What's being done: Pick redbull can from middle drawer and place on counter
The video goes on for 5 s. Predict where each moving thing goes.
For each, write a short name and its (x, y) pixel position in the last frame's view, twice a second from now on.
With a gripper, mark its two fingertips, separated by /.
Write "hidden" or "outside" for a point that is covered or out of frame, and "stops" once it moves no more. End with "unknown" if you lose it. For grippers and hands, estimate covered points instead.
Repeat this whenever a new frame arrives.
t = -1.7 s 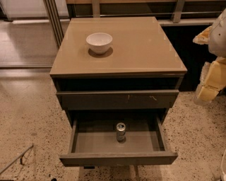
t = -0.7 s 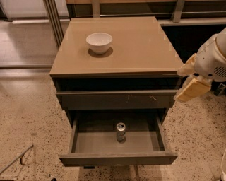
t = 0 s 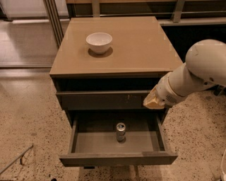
robot gripper: (145, 100)/(144, 105) (145, 100)/(144, 104) (143, 108)/(142, 112) (139, 119)/(138, 122) (135, 126)/(134, 129) (134, 128)/(134, 131) (134, 129)/(134, 133) (135, 128)/(133, 137) (138, 120)/(132, 146) (133, 119)/(126, 144) (127, 119)/(120, 143)

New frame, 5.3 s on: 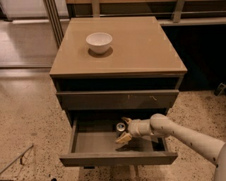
silver Red Bull can: (121, 132) (121, 132) (119, 133) (123, 131) (130, 126) (130, 125) (130, 120) (129, 110) (129, 100) (131, 81) (133, 78)
robot gripper: (122, 118)/(116, 142) (118, 120)/(114, 139) (114, 124)/(113, 136) (118, 123)/(117, 134) (124, 117)/(122, 129) (124, 117)/(122, 128) (123, 111)/(121, 122) (122, 100)/(120, 112) (121, 89)/(118, 101) (125, 69)/(121, 81) (127, 66)/(122, 78)

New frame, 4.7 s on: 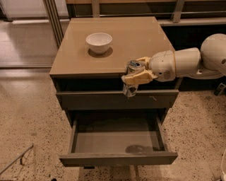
silver Red Bull can: (132, 78) (133, 78) (134, 71) (135, 61) (136, 51) (136, 50) stops
robot gripper: (127, 66)/(122, 78) (127, 66)/(122, 78) (128, 59)/(124, 71) (130, 49)/(126, 60) (132, 39)/(129, 50) (132, 38)/(129, 49) (132, 37)/(130, 48) (132, 38)/(129, 49) (132, 37)/(129, 51) (132, 35)/(129, 53) (132, 34)/(130, 56)

